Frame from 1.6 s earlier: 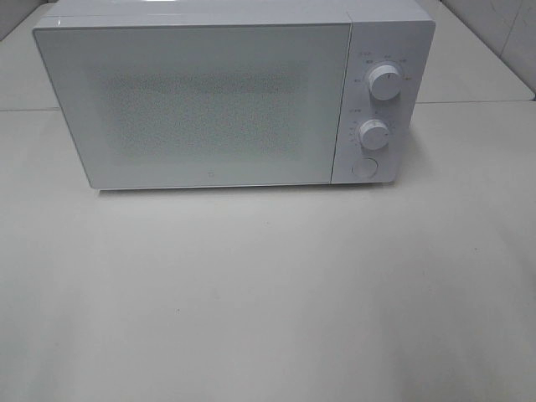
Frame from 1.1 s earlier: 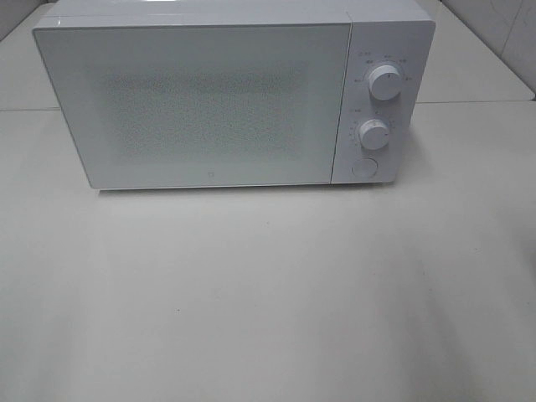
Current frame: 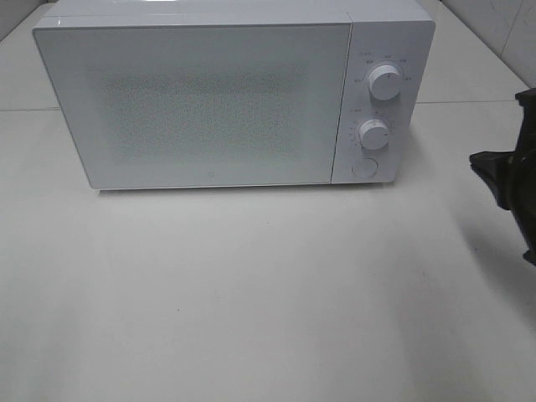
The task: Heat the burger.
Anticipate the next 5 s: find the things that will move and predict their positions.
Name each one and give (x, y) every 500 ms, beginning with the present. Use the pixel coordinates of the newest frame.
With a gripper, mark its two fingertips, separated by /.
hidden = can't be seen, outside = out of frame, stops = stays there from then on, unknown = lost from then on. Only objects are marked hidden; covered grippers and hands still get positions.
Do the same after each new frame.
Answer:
white microwave door: (201, 106) (201, 106) (201, 106) (201, 106) (201, 106) (201, 106) (197, 113) (177, 147) (155, 178) (134, 193) (132, 193)
right gripper: (471, 157)/(472, 163) (437, 162)/(438, 168) (403, 168)/(404, 173) (369, 173)/(370, 178) (366, 170)/(367, 175) (363, 167)/(364, 172) (361, 165)/(362, 170) (359, 164)/(360, 169) (358, 164)/(359, 169) (359, 161)/(360, 167) (358, 153)/(359, 158)

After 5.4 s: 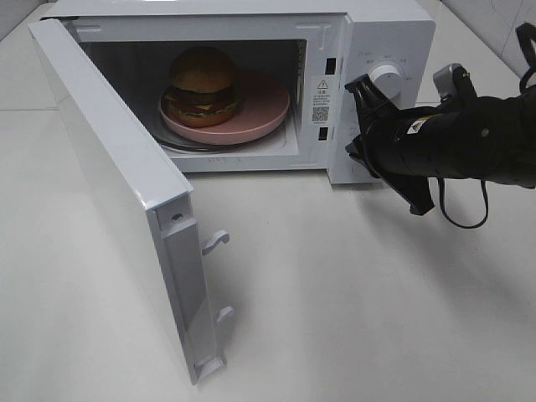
right gripper: (347, 147)/(349, 152) (348, 161)/(351, 165) (357, 169)/(358, 178) (374, 171)/(376, 177) (401, 178)/(402, 184) (428, 174)/(431, 193) (425, 164)/(430, 199) (381, 150)/(386, 202) (337, 136)/(342, 196) (290, 121)/(297, 176) (254, 112)/(260, 163)

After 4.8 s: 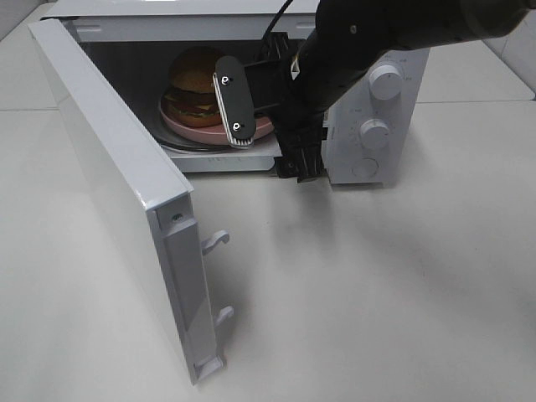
pink plate: (224, 108) (224, 108) (224, 108) (224, 108) (227, 108) (230, 109) (229, 115) (227, 116) (228, 120) (231, 125) (264, 148)
burger: (202, 87) (202, 87) (202, 87) (202, 87) (205, 86) (209, 86) (208, 94) (206, 96) (205, 101) (205, 108) (237, 127)
right gripper: (260, 111)/(266, 162) (243, 114)/(249, 164) (241, 116)/(247, 165) (239, 117)/(245, 166) (237, 125)/(240, 153) (235, 133)/(236, 145) (236, 138)/(238, 150) (244, 138)/(247, 151) (262, 145)/(265, 156) (282, 155)/(285, 165) (316, 184)/(320, 195)

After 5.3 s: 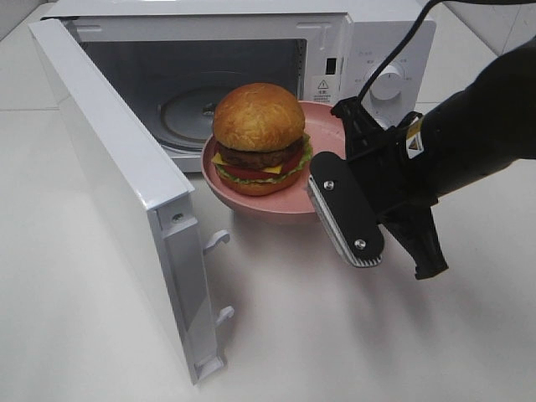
pink plate: (288, 162) (347, 183) (416, 186) (496, 183) hidden hidden hidden hidden hidden hidden hidden
burger: (260, 139) (318, 151) (384, 145) (468, 137) hidden hidden hidden hidden hidden hidden hidden
right gripper: (339, 203)/(343, 215) (389, 232)/(395, 248) (451, 244)/(458, 264) outside outside outside outside outside outside outside outside

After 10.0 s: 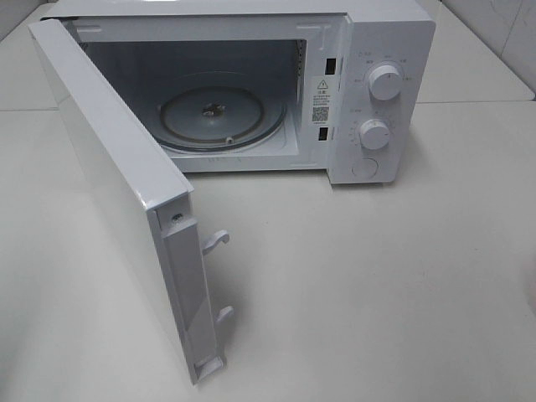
white microwave door: (132, 193) (132, 193) (132, 193) (154, 177) (175, 162) (193, 144) (200, 118) (201, 109) stops
left gripper: outside outside outside outside outside (128, 95)/(132, 100) (172, 84)/(176, 88) (223, 78)/(226, 82) (269, 75)/(272, 78) (290, 70)/(294, 73) (291, 64)/(296, 68)

